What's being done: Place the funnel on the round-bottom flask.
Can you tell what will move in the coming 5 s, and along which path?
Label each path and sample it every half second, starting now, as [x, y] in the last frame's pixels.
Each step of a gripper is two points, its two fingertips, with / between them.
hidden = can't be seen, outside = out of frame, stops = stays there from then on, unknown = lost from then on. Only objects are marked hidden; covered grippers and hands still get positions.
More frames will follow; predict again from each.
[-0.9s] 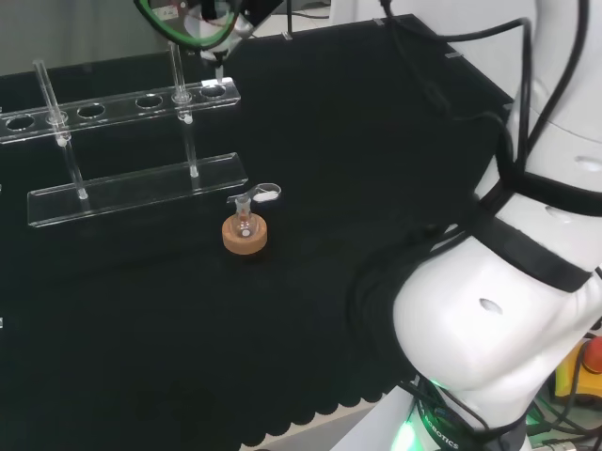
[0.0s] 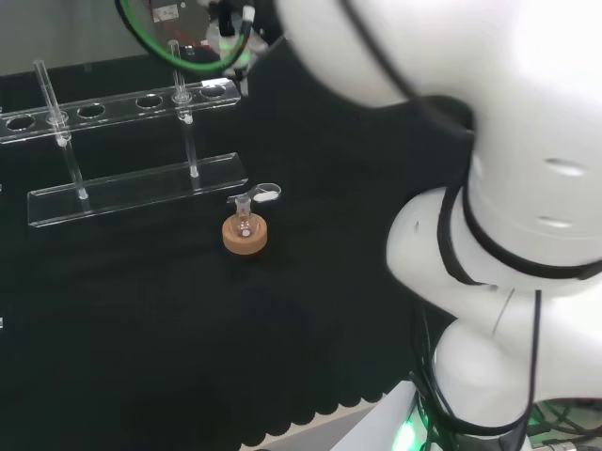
robot gripper: [245, 96]/[229, 88] [257, 133]/[246, 119] [256, 159]/[247, 141] [251, 175]/[242, 156] [249, 185]/[241, 165] [249, 189]/[241, 169] [249, 194]/[242, 173] [251, 197]/[244, 176] [253, 199]/[246, 179] [256, 200]/[250, 180] [260, 200]/[254, 180]

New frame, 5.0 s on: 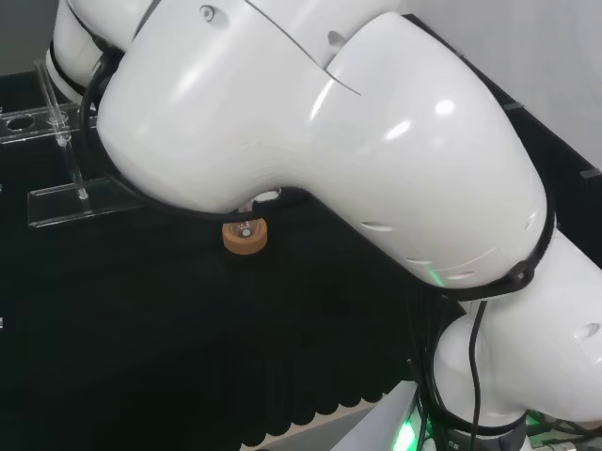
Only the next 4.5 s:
robot gripper: [260, 200]/[254, 180] [262, 200]/[257, 182] [263, 200]/[259, 184] [263, 200]/[260, 186] [263, 200]/[260, 187] [262, 198]/[259, 185] [261, 197]/[258, 184] [258, 192]/[255, 179] [254, 186]/[251, 174] [249, 183]/[246, 170]

